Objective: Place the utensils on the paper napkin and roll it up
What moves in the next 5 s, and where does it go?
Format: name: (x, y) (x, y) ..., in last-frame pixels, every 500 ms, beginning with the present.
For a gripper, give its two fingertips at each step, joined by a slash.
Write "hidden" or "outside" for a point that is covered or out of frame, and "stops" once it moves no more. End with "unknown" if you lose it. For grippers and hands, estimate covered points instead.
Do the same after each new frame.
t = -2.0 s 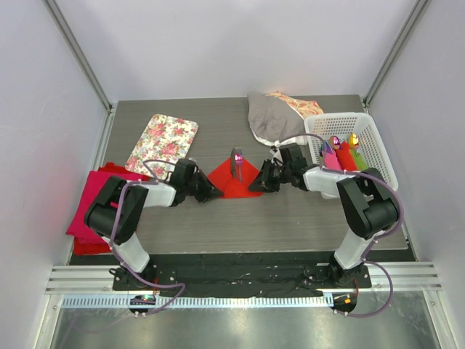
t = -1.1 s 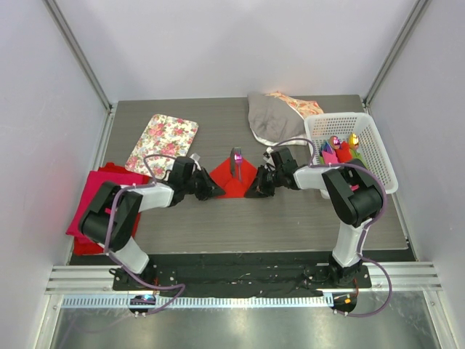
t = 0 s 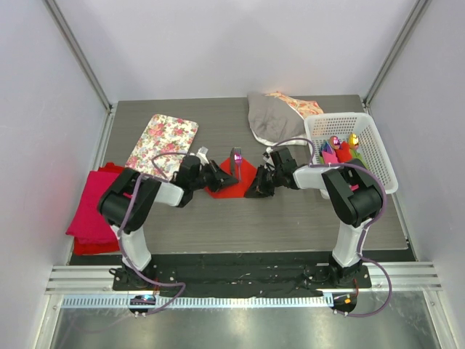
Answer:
robot's right gripper: (246, 195)/(247, 195) (246, 194)/(247, 195) (246, 193)/(247, 194) (246, 188)/(247, 189) (246, 183)/(253, 187) (261, 177)/(277, 185) (254, 173)/(268, 181) (249, 174)/(258, 183) (252, 175)/(264, 184) (251, 179)/(261, 189) (255, 180)/(262, 187)

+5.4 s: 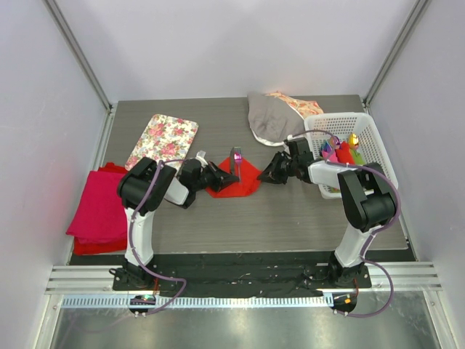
red paper napkin: (235, 179) (232, 179) (231, 180) (231, 180) (230, 180) (230, 180) (229, 180) (227, 179) stops
robot's left gripper: (237, 178)/(237, 178) (237, 178)/(237, 178) (237, 178)/(237, 178) (231, 176)/(232, 175) (225, 185)/(225, 185) (224, 188)/(224, 188) (224, 188)/(224, 188) (224, 187)/(224, 187) (224, 187)/(224, 187) (224, 187)/(224, 187) (216, 175)/(217, 173)
robot's right gripper: (258, 179)/(259, 179) (246, 181)/(247, 181) (244, 185)/(244, 186) (243, 185)/(244, 185) (244, 185)/(244, 185) (243, 185)/(244, 185) (241, 183)/(241, 184) (233, 179)/(233, 179) (228, 182)/(229, 183) (226, 184)/(227, 184) (222, 178)/(227, 185)

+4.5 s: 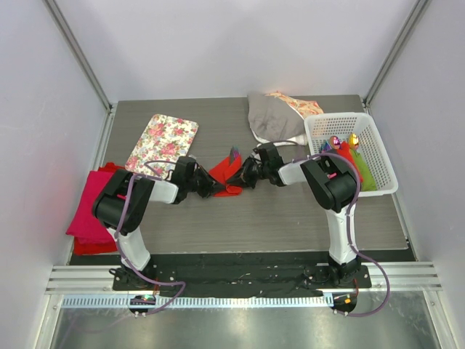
robot's left gripper: (224, 187)/(224, 187) (216, 176)/(218, 174) (219, 156)/(221, 154) (225, 165)/(225, 165) (222, 181)/(222, 181) (222, 182)/(222, 182) (222, 182)/(222, 182) (222, 182)/(222, 182) (220, 182)/(220, 182) (228, 178)/(228, 178) (227, 184)/(227, 184)
robot's right gripper: (226, 183)/(227, 184) (223, 178)/(227, 185) (221, 176)/(227, 184) (224, 180)/(227, 185) (225, 182)/(227, 185) (229, 171)/(230, 171) (231, 177)/(231, 178) (228, 177)/(228, 177) stops

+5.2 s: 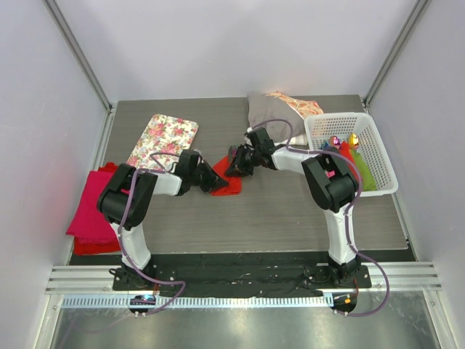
robot's right gripper: (226, 174)/(228, 175) (229, 174)/(230, 175) (228, 176)/(229, 176) (228, 176)/(228, 176) (228, 176)/(229, 176) (231, 175)/(232, 177) (237, 190)/(237, 191) (239, 186)/(240, 188) (237, 190)/(238, 191) (227, 158)/(228, 160) (227, 167)/(228, 168)

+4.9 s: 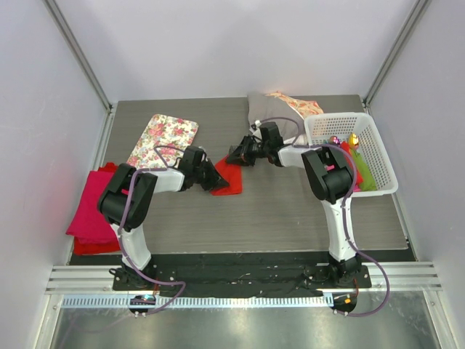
robot's left gripper: (227, 185)/(227, 185) (227, 184)/(227, 184) (227, 184)/(227, 184) (227, 184)/(227, 184) (227, 184)/(227, 184) (227, 184)/(227, 184) (227, 184)/(227, 184) (227, 184)/(227, 184) (227, 184)/(227, 184) (227, 184)/(227, 184) (214, 185)/(219, 181)
robot's right gripper: (226, 161)/(227, 162) (227, 166)/(228, 168) (227, 164)/(228, 164) (225, 164)/(225, 164) (228, 172)/(229, 172) (226, 167)/(227, 167) (224, 162)/(225, 162) (227, 168)/(227, 168) (225, 169)/(225, 169) (227, 177)/(228, 177) (226, 177)/(227, 177)

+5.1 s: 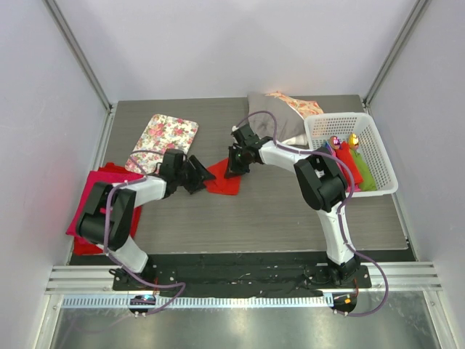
red paper napkin: (224, 177) (223, 177) (224, 177) (225, 177) (224, 177) (224, 177) (224, 177) (227, 179) (230, 182) stops
robot's left gripper: (206, 186)/(215, 177) (198, 184)/(209, 173) (205, 175)/(213, 165) (211, 168)/(219, 158) (212, 172)/(218, 166) (211, 178)/(217, 172) (209, 176)/(210, 175) (219, 179)/(220, 179) (222, 182)/(222, 182) stops
robot's right gripper: (226, 177)/(226, 177) (226, 178)/(226, 178) (226, 178)/(226, 178) (226, 178)/(226, 178) (226, 178)/(227, 178) (226, 178)/(227, 178) (226, 178)/(227, 178) (226, 178)/(227, 178) (227, 179)/(227, 179) (239, 185)/(240, 186) (246, 190)/(248, 190)

